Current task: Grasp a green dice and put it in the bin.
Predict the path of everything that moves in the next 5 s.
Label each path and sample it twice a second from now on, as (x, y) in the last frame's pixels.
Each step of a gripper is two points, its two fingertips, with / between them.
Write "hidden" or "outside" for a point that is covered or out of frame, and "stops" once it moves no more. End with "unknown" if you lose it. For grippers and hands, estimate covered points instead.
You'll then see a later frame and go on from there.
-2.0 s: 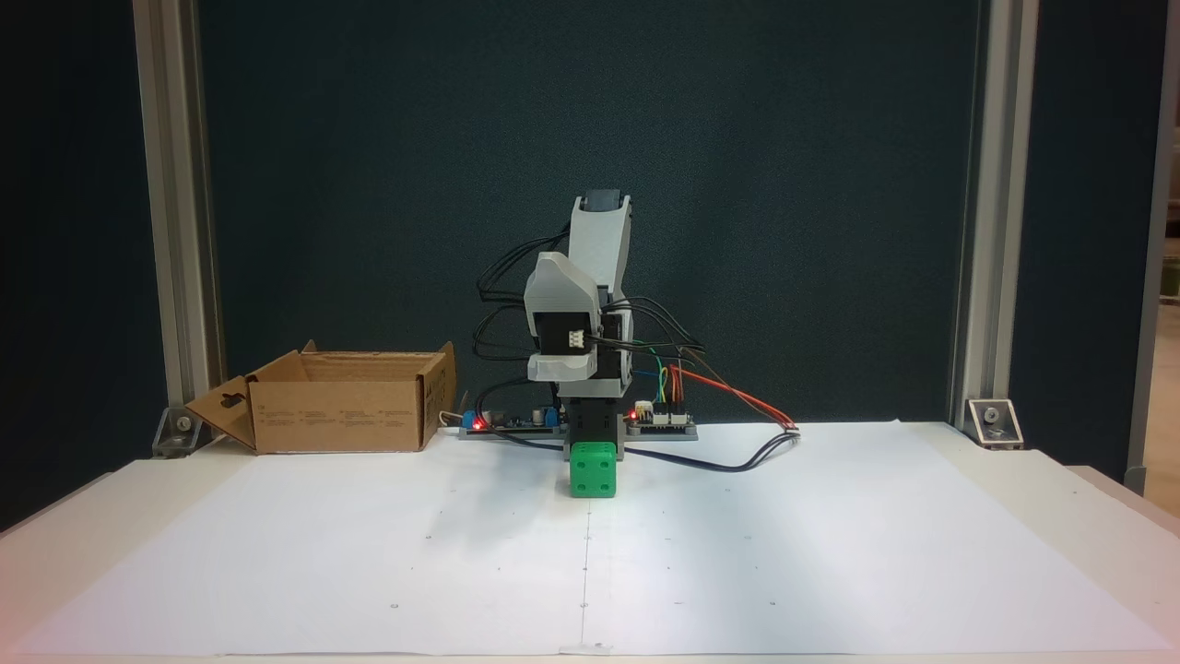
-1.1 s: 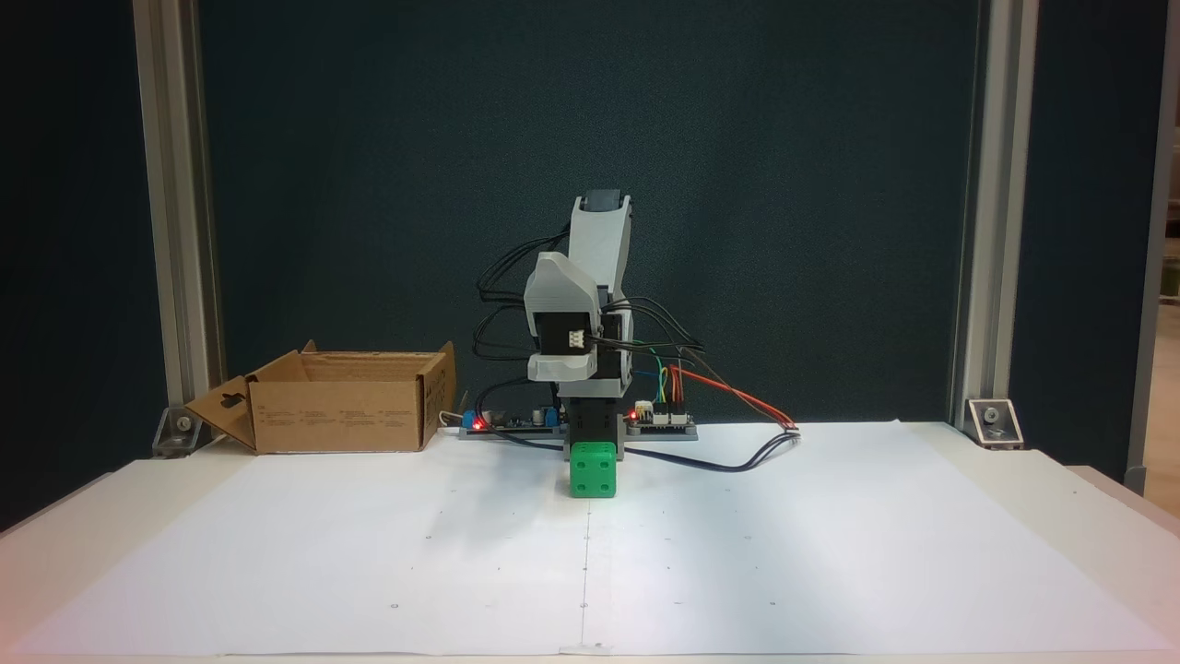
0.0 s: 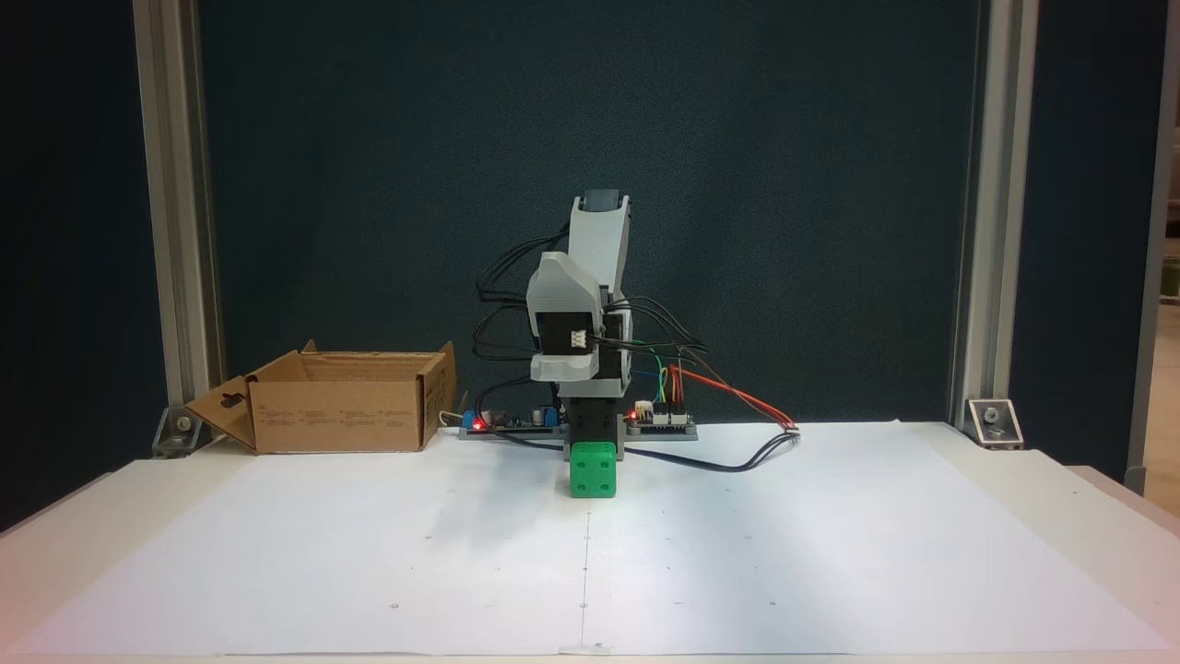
gray robot gripper: (553, 260)/(553, 367) (572, 260)/(573, 367) (570, 255)/(583, 364) (573, 275)/(589, 365) (582, 332)/(590, 375) (590, 389)/(592, 385) (592, 416)/(592, 402) (592, 423)/(592, 410) (594, 448)/(593, 431) (597, 477)/(595, 456) (595, 485)/(594, 462)

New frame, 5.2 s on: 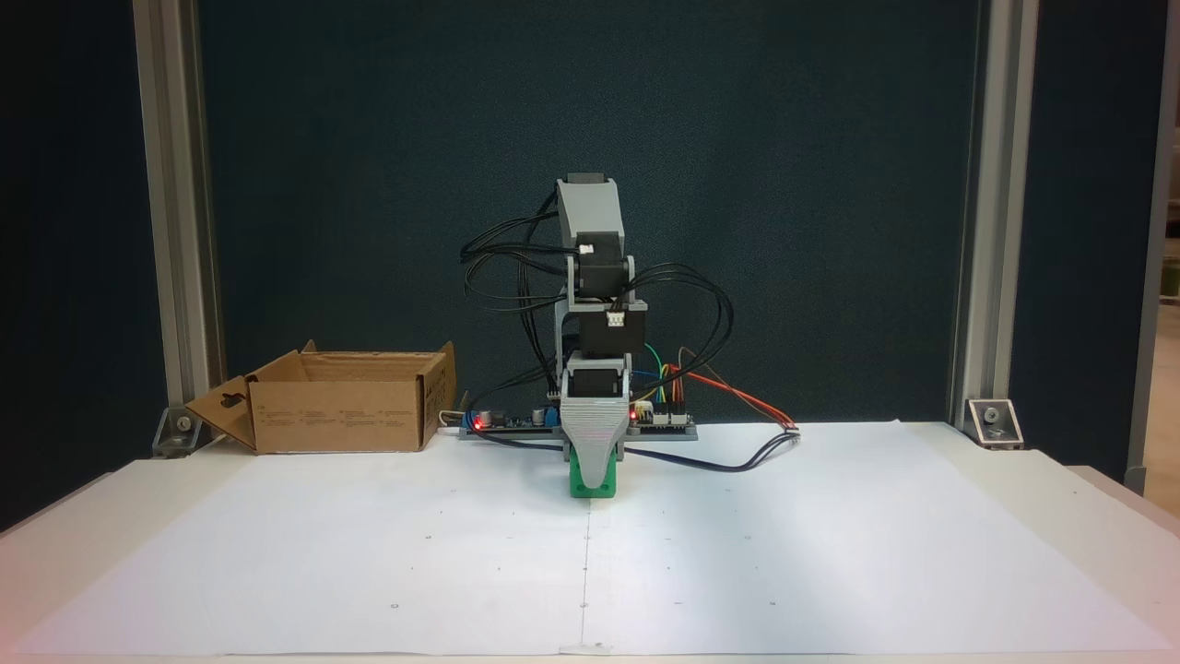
green dice: (592, 469) (592, 469) (592, 469) (592, 469) (592, 469) (526, 398) (456, 323) (407, 331) (366, 370) hidden hidden
gray robot gripper: (594, 485)/(594, 463) (588, 494)/(590, 470) (588, 494)/(590, 471) (588, 494)/(590, 472) (588, 494)/(590, 472) (508, 418)/(533, 411) (421, 335)/(472, 346) (372, 341)/(428, 350) (336, 378)/(390, 380) (248, 332)/(322, 366) (309, 197)/(353, 298)

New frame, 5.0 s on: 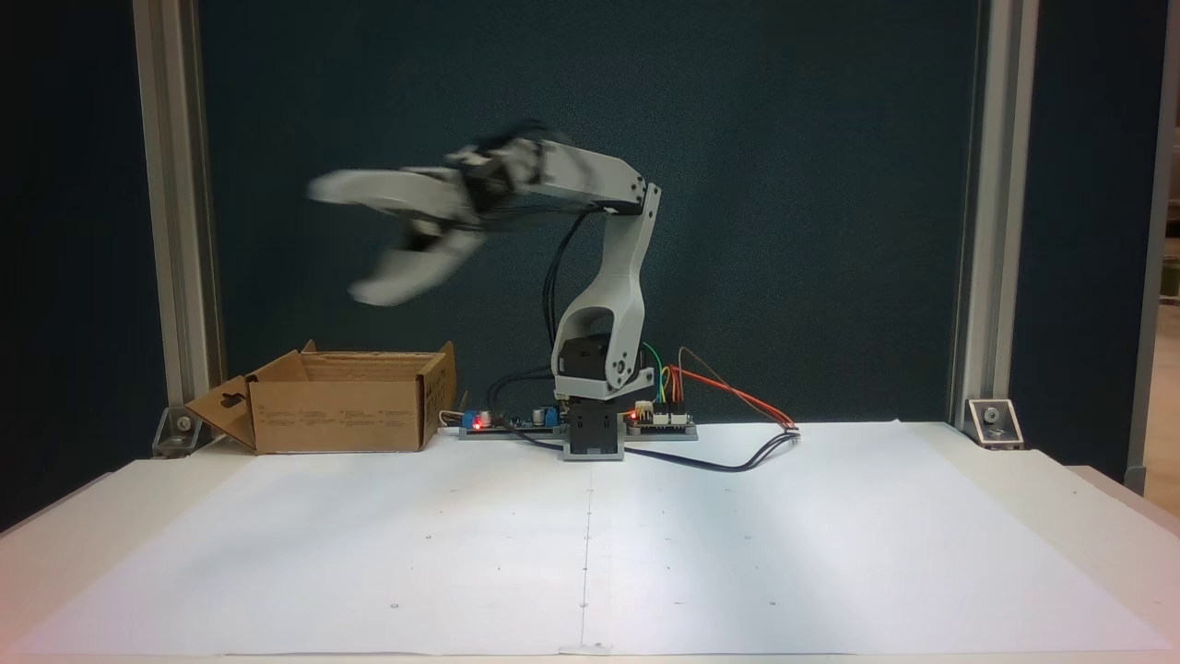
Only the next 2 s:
gray robot gripper: (313, 188)/(356, 293) (537, 265)/(548, 374) (578, 263)/(577, 370) (585, 237)/(583, 344) (588, 229)/(584, 333)

